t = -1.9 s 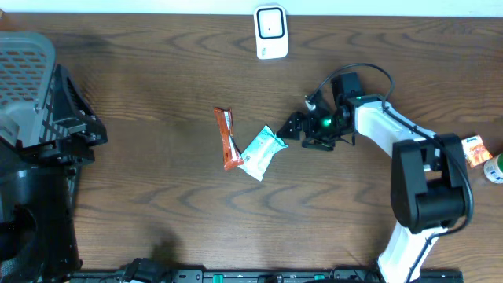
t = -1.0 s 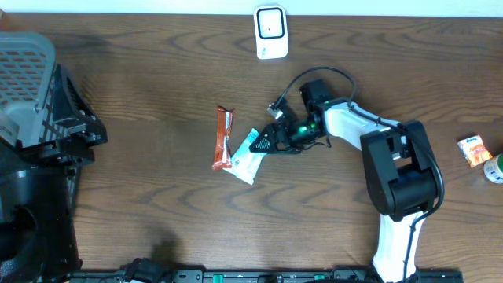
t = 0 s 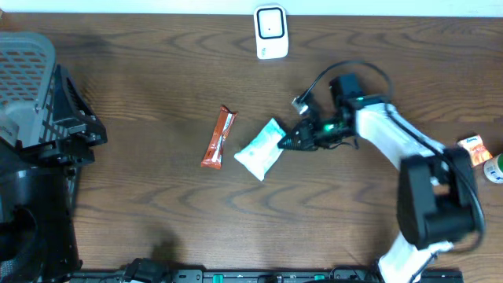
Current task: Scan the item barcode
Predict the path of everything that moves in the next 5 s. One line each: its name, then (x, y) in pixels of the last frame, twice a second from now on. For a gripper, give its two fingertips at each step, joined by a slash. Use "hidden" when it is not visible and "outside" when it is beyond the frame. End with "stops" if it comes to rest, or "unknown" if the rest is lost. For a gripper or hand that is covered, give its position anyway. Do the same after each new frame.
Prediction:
light teal wipes packet: (262, 149) (272, 131) (282, 112) (295, 71) (304, 14) (285, 28) (272, 48) (274, 77) (270, 81) (269, 85) (273, 85)
robot's right gripper: (279, 145)/(279, 145) (279, 143)/(279, 143) (289, 142)/(289, 142) (316, 54)/(316, 54) (311, 14)/(311, 14) (280, 5)/(280, 5) (270, 17)/(270, 17) (267, 53)/(276, 46) (255, 80)/(275, 62) (250, 92)/(268, 73) (261, 90)/(276, 73)

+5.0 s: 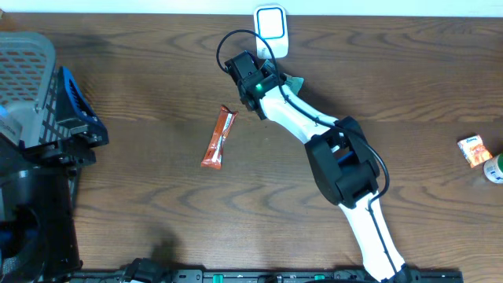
light teal wipes packet: (273, 85) (275, 90) (252, 117) (252, 117) (252, 117) (252, 115) (252, 112) (252, 112) (252, 109) (254, 97) (270, 65)
red snack bar: (219, 137) (219, 137) (215, 146) stops
robot's right gripper: (261, 90)/(276, 73) (272, 91)/(272, 91) (270, 87)/(270, 87) (237, 119)/(272, 104) (231, 115)/(261, 100) (236, 113)/(263, 98) (254, 111)/(254, 111) (248, 103)/(248, 103) (246, 94)/(246, 94) (246, 90)/(246, 90) (268, 50)/(268, 50)

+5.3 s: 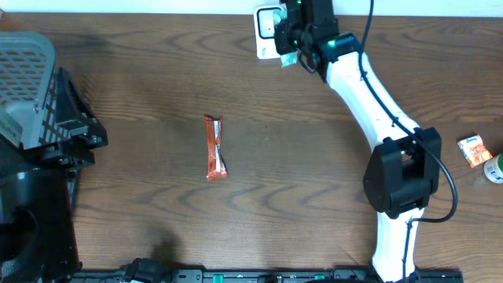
light teal wipes packet: (286, 38) (286, 33) (287, 29) (287, 33) (293, 32) hidden (450, 145) (443, 149) (439, 153) stops
robot's left gripper: outside/(67, 71) outside/(72, 76) outside/(75, 77) outside/(76, 77) outside/(75, 76) outside/(73, 74) outside/(68, 70) outside/(68, 69) outside/(62, 74) outside/(27, 110) outside/(27, 110)
robot's right gripper: (280, 24)/(280, 24) (282, 28)/(282, 28) (283, 26)/(283, 26) (272, 34)/(272, 34) (278, 31)/(278, 31) (318, 50)/(318, 50) (450, 101)/(450, 101) (454, 120)/(493, 135) (339, 81)/(350, 81) (226, 126)/(226, 126) (215, 135)/(215, 135)

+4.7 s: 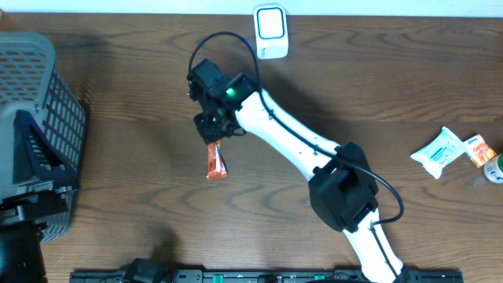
red snack bar: (215, 148) (215, 148) (215, 148) (223, 172) (228, 178) (226, 176) (224, 181) (237, 180) (249, 179) (260, 178) (266, 178)
robot's right gripper: (210, 133)/(210, 133) (214, 135)/(214, 135) (214, 135)/(214, 135) (222, 161)/(222, 161) (208, 171)/(242, 152) (221, 192)/(245, 181) (231, 195)/(231, 195) (258, 158)/(258, 158) (253, 158)/(290, 150) (254, 196)/(287, 186) (271, 188)/(271, 188)

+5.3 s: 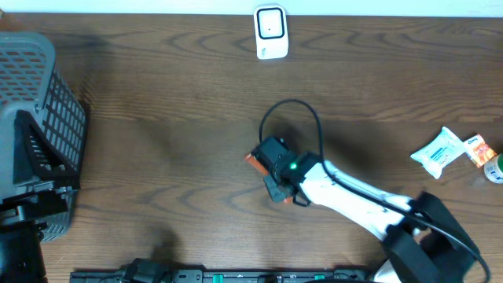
red snack bar: (269, 178) (268, 117) (283, 77) (296, 30) (293, 16) (287, 7) (275, 20) (282, 21) (315, 30) (375, 33) (435, 35)
robot's left gripper: outside/(28, 110) outside/(28, 110) outside/(40, 114) outside/(42, 114) outside/(51, 118) outside/(59, 123) outside/(59, 123) outside/(59, 123) outside/(60, 124) outside/(61, 124) outside/(56, 121)
robot's right gripper: (283, 183)/(283, 183) (284, 136)/(284, 136) (302, 85)/(302, 85) (306, 34)/(306, 34) (311, 17)/(311, 17) (301, 6)/(301, 6) (278, 33)/(278, 33) (302, 16)/(302, 16) (305, 34)/(305, 34) (340, 19)/(340, 19) (457, 37)/(457, 37)

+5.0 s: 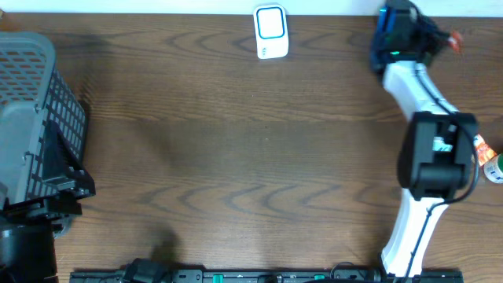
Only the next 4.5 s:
red snack bar: (435, 35) (480, 110) (480, 126) stops
robot's left gripper: outside/(56, 121) outside/(49, 117) outside/(36, 113) outside outside outside outside outside outside outside
robot's right gripper: (457, 37)/(457, 37) (489, 134)/(501, 130) outside outside outside outside (428, 132)/(463, 149) (399, 141)/(427, 160) (381, 170)/(409, 192) (373, 191)/(401, 215)

